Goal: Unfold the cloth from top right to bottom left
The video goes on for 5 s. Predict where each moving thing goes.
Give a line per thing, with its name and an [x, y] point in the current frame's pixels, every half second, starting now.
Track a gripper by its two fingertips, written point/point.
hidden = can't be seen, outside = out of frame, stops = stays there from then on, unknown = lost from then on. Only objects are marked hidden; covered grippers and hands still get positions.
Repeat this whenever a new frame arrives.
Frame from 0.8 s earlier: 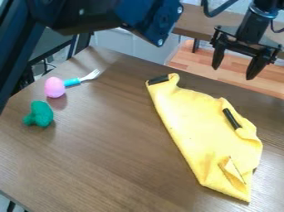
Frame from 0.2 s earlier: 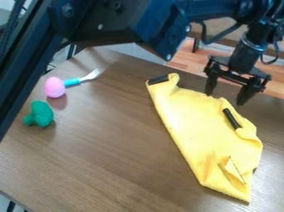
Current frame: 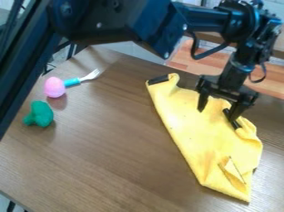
yellow cloth: [209, 134] [209, 134] [209, 134] [209, 134] [209, 134] [208, 134] [208, 135] [208, 135] [208, 137] [203, 134] [194, 132]
black robot gripper: [200, 111]/[231, 121] [202, 112]/[233, 117] [205, 113]/[236, 114] [213, 115]/[243, 115] [217, 119]/[242, 121] [225, 122]/[234, 124] [227, 123]/[232, 124] [216, 118]/[221, 118] [187, 110]/[191, 110] [153, 105]/[157, 105] [131, 103]/[135, 103]

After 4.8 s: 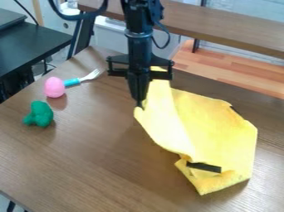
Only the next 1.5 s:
yellow cloth: [198, 131] [188, 133] [178, 136] [170, 138]
black robot gripper: [137, 102]/[142, 102] [121, 105]/[125, 105] [105, 107]/[109, 108] [92, 109]/[96, 111]

